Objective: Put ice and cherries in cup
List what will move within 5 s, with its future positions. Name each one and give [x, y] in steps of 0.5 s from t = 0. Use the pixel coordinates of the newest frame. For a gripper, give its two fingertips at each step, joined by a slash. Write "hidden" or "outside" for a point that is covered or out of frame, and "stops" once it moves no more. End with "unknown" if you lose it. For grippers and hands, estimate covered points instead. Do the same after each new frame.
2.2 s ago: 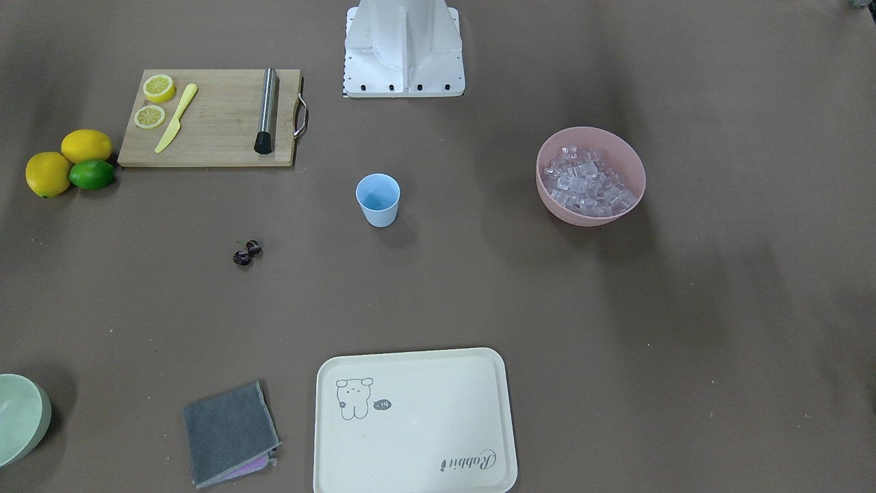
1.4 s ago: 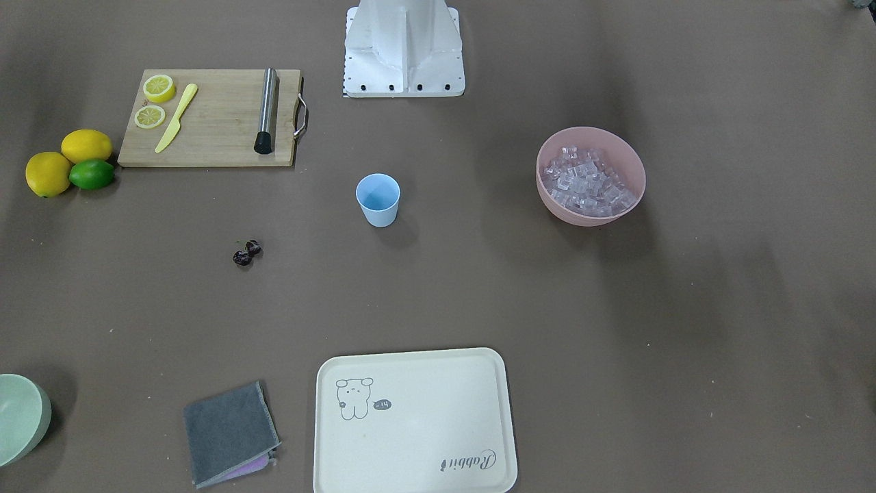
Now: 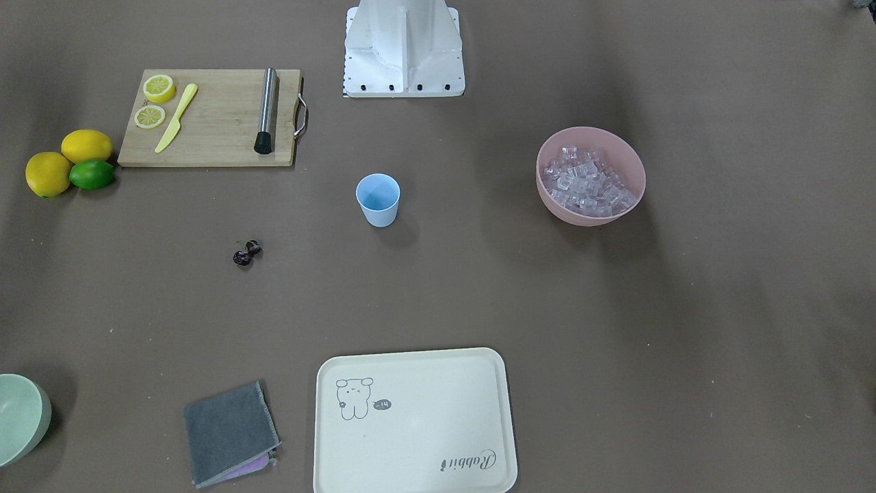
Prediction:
robot's left gripper: outside outside outside/[844, 142] [816, 179]/[765, 156] [712, 173]/[664, 155] [642, 170]/[597, 152] [612, 173]/[568, 158] [606, 175]/[563, 161] [599, 173]/[561, 160] [590, 173]/[569, 166] [587, 172]/[573, 168]

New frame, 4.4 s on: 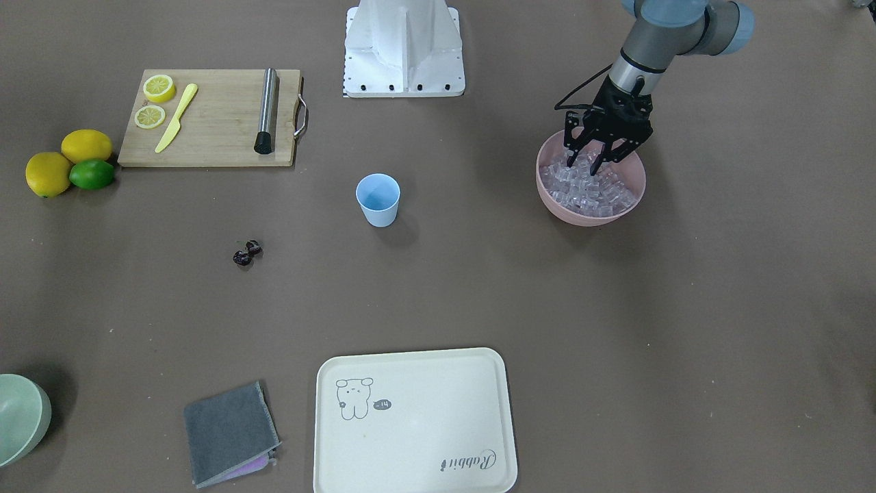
clear ice cube: [583, 168] [582, 168] [577, 162] [544, 163] [486, 173] [436, 179] [409, 174] [381, 168] hidden hidden hidden
robot's left gripper: [591, 173]/[568, 166] [587, 172]/[573, 168] [586, 169]/[573, 165] [561, 159]/[548, 153] [488, 173]/[475, 167] [435, 184]/[422, 178] [399, 182]/[385, 176] [384, 172]/[370, 166] [378, 174]/[365, 169] [391, 177]/[358, 164] [427, 168]/[385, 152]

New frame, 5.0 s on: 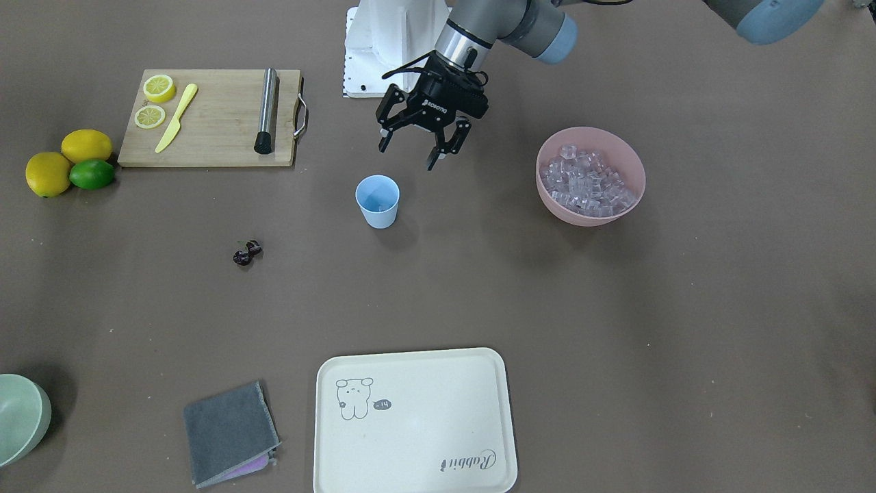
robot's left gripper: [427, 168]/[385, 151] [519, 167]/[478, 151] [592, 183]/[550, 165] [599, 194]/[557, 177] [599, 197]/[555, 180] [597, 197]/[554, 181] [591, 195]/[548, 180] [591, 194]/[548, 179] [589, 195]/[549, 180] [585, 195]/[552, 183] [579, 194]/[555, 185]

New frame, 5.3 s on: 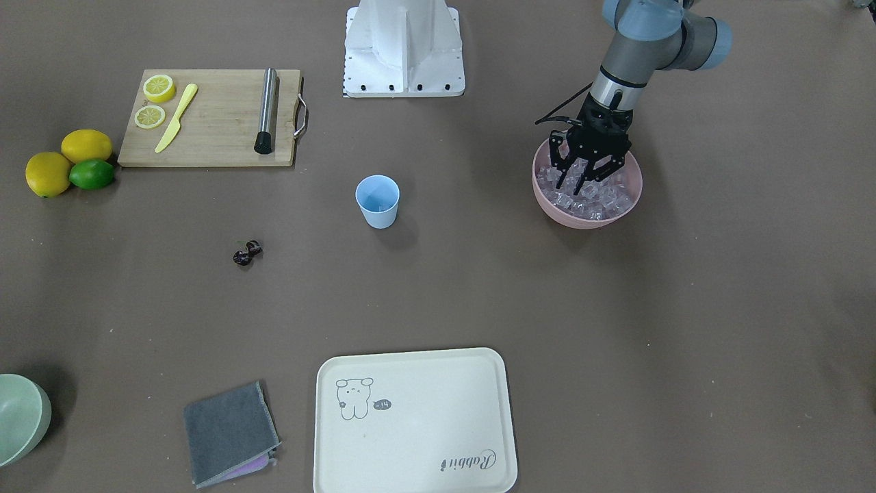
clear ice cube: [568, 185] [544, 180] [520, 175] [496, 170] [427, 169] [400, 182] [383, 198] hidden hidden hidden hidden
robot's left gripper: [575, 193]/[558, 187] [573, 191]/[558, 186] [558, 181]/[544, 176] [501, 180]/[487, 174] [428, 180]/[413, 174] [391, 187]/[376, 182] [386, 188]/[369, 182] [400, 183]/[356, 167] [440, 158]/[393, 142] [535, 140]/[485, 130] [593, 144]/[544, 139]

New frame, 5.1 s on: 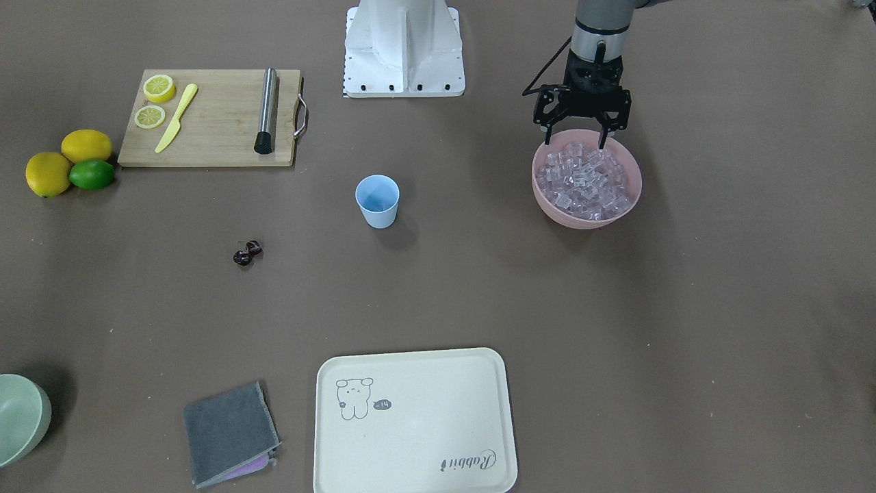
clear ice cube: [580, 179] [580, 179] [580, 179] [580, 179] [580, 179] [580, 179] [580, 179] [575, 176] [516, 179] [458, 183] [419, 188]
robot's left gripper: [598, 148]/[550, 143] [598, 165]/[551, 161] [592, 177]/[556, 174] [597, 181]/[563, 179] [596, 183]/[563, 180] [593, 183]/[566, 181] [586, 182]/[573, 181] [582, 179]/[570, 178] [528, 174]/[516, 172] [456, 188]/[445, 185] [412, 186]/[401, 184]

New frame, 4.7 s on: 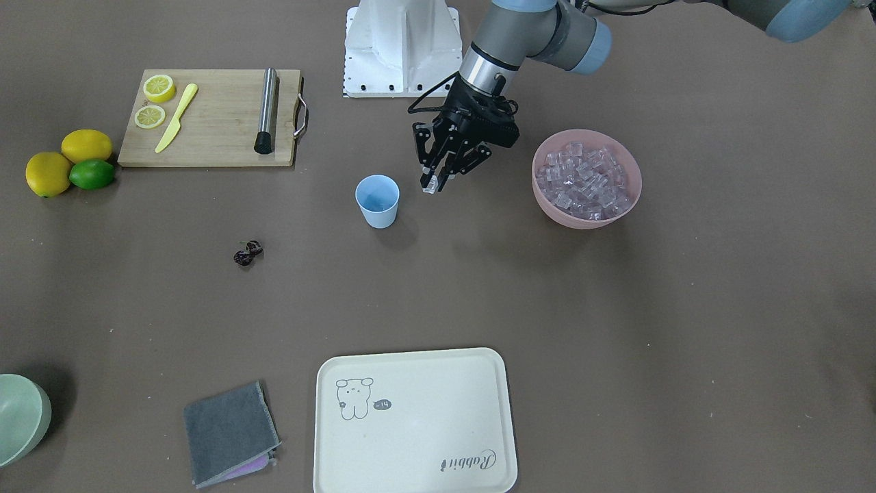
clear ice cube: [431, 185] [409, 190] [387, 195] [377, 199] stops
robot's left gripper: [437, 189]/[425, 186] [399, 181]/[387, 178] [383, 181]/[372, 179] [401, 184]/[365, 175] [464, 182]/[418, 165] [594, 186]/[543, 176] [774, 174]/[716, 163] [829, 163]/[780, 154] stops
robot's right gripper: outside outside outside outside [7, 190]/outside [105, 215]/[47, 220] [213, 221]/[158, 222] [258, 218]/[204, 216] [272, 233]/[226, 231] [263, 240]/[235, 238] [260, 243]/[236, 240]

